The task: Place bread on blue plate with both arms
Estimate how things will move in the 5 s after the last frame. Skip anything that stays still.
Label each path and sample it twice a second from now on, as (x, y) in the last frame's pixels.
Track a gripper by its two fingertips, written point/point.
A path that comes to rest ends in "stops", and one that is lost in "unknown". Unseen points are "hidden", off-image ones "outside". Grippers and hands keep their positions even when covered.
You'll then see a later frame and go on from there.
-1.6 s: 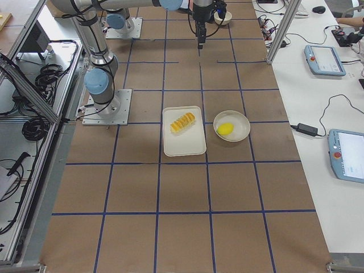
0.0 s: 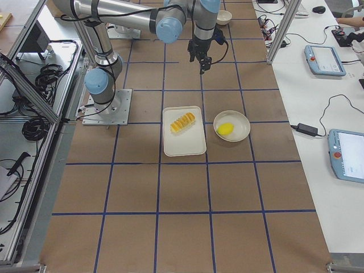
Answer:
ridged yellow bread: (183, 122) (183, 122) (183, 122) (183, 122) (183, 122) (183, 122) (182, 122) (182, 122) (182, 122) (182, 122) (188, 117)
robot's right gripper: (192, 62)/(201, 74) (184, 75)/(193, 86) (181, 89)/(188, 101) (178, 96)/(185, 108) (181, 105)/(188, 116) (183, 107)/(190, 119) (186, 110)/(193, 121) (186, 112)/(194, 124) (185, 115)/(190, 123) (187, 118)/(188, 120) (191, 116)/(192, 118)

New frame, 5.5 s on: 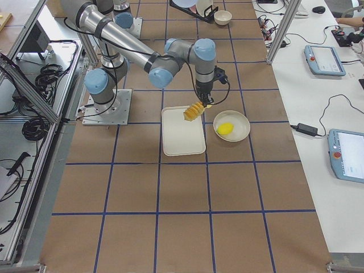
ridged yellow bread: (197, 110) (197, 94) (198, 78) (198, 64) (201, 62) (204, 59) (203, 58) (201, 57) (198, 55) stops
blue plate: (185, 1) (187, 15) (190, 30) (192, 43) (193, 50) (194, 58) stops
robot's left gripper: outside (193, 10)/(193, 10) (192, 24)/(192, 25) (196, 34)/(196, 34) (198, 40)/(198, 40) (198, 39)/(198, 41) (197, 29)/(196, 34) (202, 6)/(199, 11) outside outside outside
robot's right gripper: (204, 106)/(205, 107) (210, 82)/(211, 83) (206, 64)/(206, 66) (206, 63)/(207, 65) (210, 60)/(210, 61) (212, 58)/(213, 60) (208, 54)/(208, 55) (203, 54)/(203, 55) (203, 55)/(204, 56) stops

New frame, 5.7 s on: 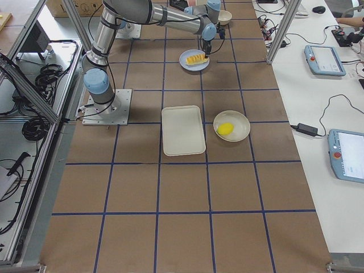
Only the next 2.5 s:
robot's right gripper: (204, 50)/(206, 57) (213, 43)/(215, 52) (223, 34)/(224, 45) (223, 29)/(226, 40) (206, 32)/(208, 43) (196, 34)/(197, 45)

